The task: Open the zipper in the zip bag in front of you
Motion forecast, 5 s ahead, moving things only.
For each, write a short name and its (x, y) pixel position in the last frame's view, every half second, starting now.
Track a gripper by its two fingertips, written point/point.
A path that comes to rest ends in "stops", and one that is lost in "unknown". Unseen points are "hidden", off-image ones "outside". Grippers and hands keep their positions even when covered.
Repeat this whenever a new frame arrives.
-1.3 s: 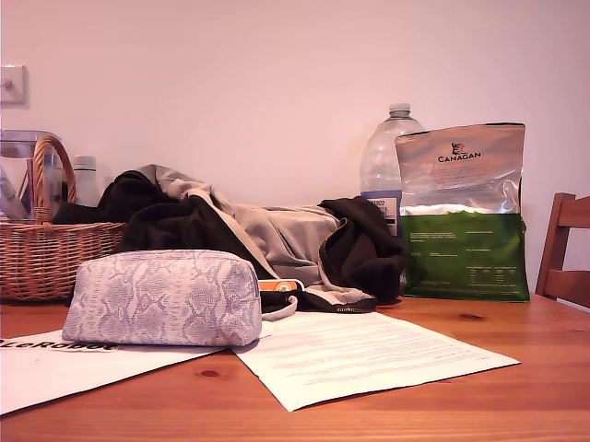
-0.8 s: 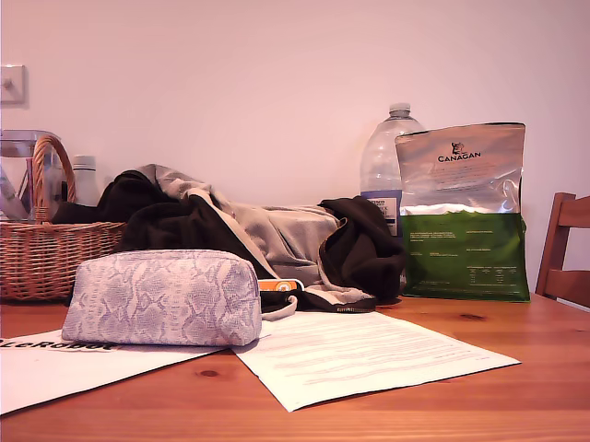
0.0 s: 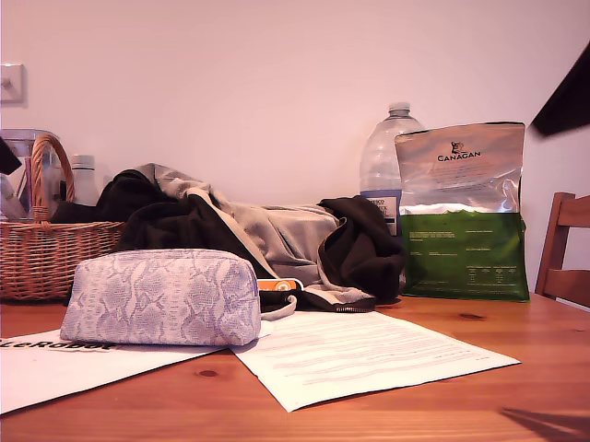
robot's left gripper: (12, 166)/(13, 166) (10, 160)/(10, 160) (35, 199)/(36, 199) (32, 205)/(32, 205) (25, 208)/(25, 208) (24, 208)/(25, 208) (26, 234)/(26, 234) (27, 232)/(27, 232) (27, 232)/(27, 232) (24, 234)/(24, 234) (25, 241)/(25, 241)
robot's right gripper: (536, 129)/(537, 129) (407, 118)/(408, 118) (291, 102)/(292, 102) (232, 159)/(245, 160) (222, 223)/(241, 224) (204, 248)/(230, 243) (207, 298)/(232, 289) (218, 306)/(241, 296) (212, 308)/(226, 303) (203, 281)/(210, 281) (223, 248)/(230, 251)

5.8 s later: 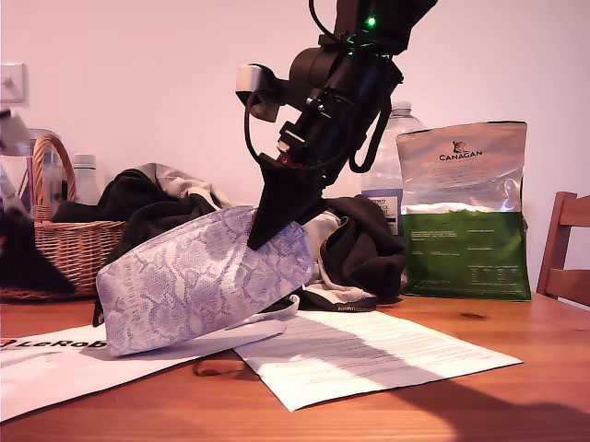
lilac snakeskin-pattern zip pouch: (200, 280) (201, 280) (201, 280) (200, 280) (200, 280) (200, 281) (199, 282) (198, 283) (195, 284) (193, 285) (189, 285)
robot's left gripper: (71, 288)/(78, 294) (96, 299)/(104, 304) (97, 315)/(105, 321) (104, 321)/(109, 324) (100, 323)/(101, 324) (90, 291)/(91, 291) (118, 272)/(119, 272) (134, 253)/(134, 254) (150, 236)/(150, 237) (185, 218)/(186, 218) (217, 203)/(218, 203)
robot's right gripper: (250, 251)/(255, 252) (249, 251)/(254, 252) (246, 251)/(251, 252) (244, 252)/(250, 252) (244, 252)/(249, 252) (245, 253)/(251, 254) (245, 256)/(253, 258) (250, 260)/(257, 261) (242, 259)/(249, 261) (242, 260)/(249, 261) (237, 260)/(243, 261)

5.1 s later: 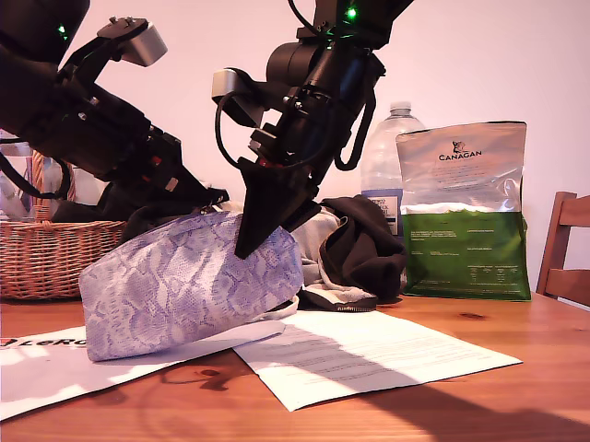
lilac snakeskin-pattern zip pouch: (188, 285) (187, 285) (174, 285) (161, 285) (149, 288) (146, 299) (148, 305) (160, 310) (186, 311) (188, 312) (193, 312)
robot's left gripper: (216, 201)/(218, 202) (200, 158)/(215, 167) (160, 192)/(171, 199) (138, 210)/(147, 219) (146, 241)/(151, 246) (142, 257)/(142, 257) (162, 265)/(162, 267) (187, 264)/(188, 266) (200, 267)/(201, 269) (206, 272)/(207, 273) (208, 272)/(209, 273)
robot's right gripper: (237, 260)/(243, 261) (236, 260)/(242, 261) (233, 256)/(239, 255) (222, 253)/(225, 249) (206, 256)/(209, 249) (210, 250)/(220, 244) (226, 143)/(255, 163) (249, 132)/(276, 162) (246, 192)/(272, 220) (244, 196)/(258, 213) (232, 253)/(254, 271)

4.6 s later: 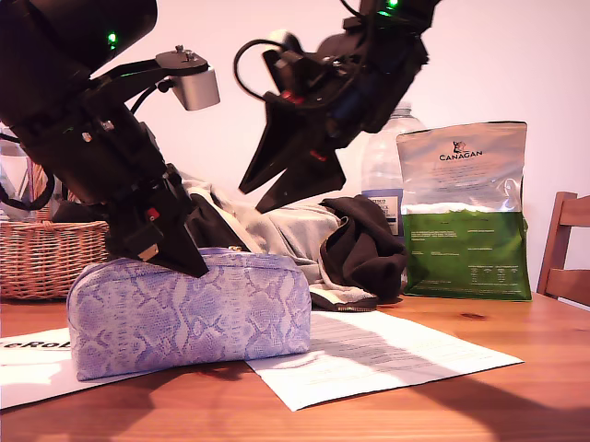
lilac snakeskin-pattern zip pouch: (188, 312) (195, 312) (201, 314) (202, 317) (202, 317) (202, 315) (202, 316) (200, 316) (196, 315) (191, 314) (189, 313)
printed white paper sheet: (353, 354) (356, 354) (356, 354) (356, 354) (355, 354) (354, 354) (353, 354) (351, 354) (345, 354) (339, 355) (336, 355)
robot's left gripper: (207, 272)/(207, 273) (208, 273)/(209, 274) (215, 274)/(215, 276) (214, 275)/(215, 276) (214, 277)/(215, 278) (215, 275)/(216, 277) (213, 279)/(214, 280) (209, 280)/(209, 282) (199, 280)/(200, 281) (195, 279)/(195, 280) (191, 277)/(191, 278)
robot's right gripper: (240, 198)/(254, 214) (232, 272)/(255, 290) (212, 246)/(233, 272) (219, 248)/(240, 274) (223, 274)/(238, 288) (229, 282)/(230, 283) (239, 282)/(240, 283) (253, 279)/(254, 280) (261, 277)/(262, 278) (276, 275)/(277, 276) (290, 270)/(291, 271)

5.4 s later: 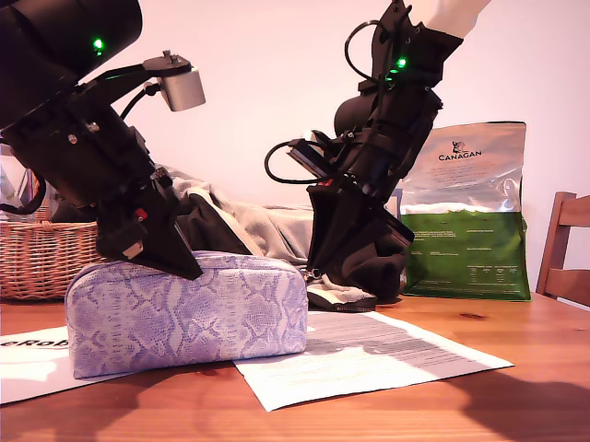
lilac snakeskin-pattern zip pouch: (186, 313) (184, 313) (180, 314) (191, 311) (199, 311) (200, 315) stops
robot's left gripper: (190, 277)/(191, 278) (191, 277)/(191, 278) (187, 279)/(188, 281) (203, 265)/(203, 266) (209, 261)/(212, 266) (206, 237)/(219, 254) (202, 199)/(212, 210) (175, 177)/(175, 177) (156, 130)/(156, 130) (117, 53)/(117, 53) (55, 64)/(55, 64)
robot's right gripper: (320, 282)/(321, 283) (317, 284)/(320, 285) (319, 277)/(346, 292) (361, 275)/(365, 277) (366, 258)/(367, 258) (364, 257)/(364, 258) (354, 252)/(355, 252) (346, 164)/(347, 164) (389, 74)/(389, 74) (452, 38)/(453, 39) outside

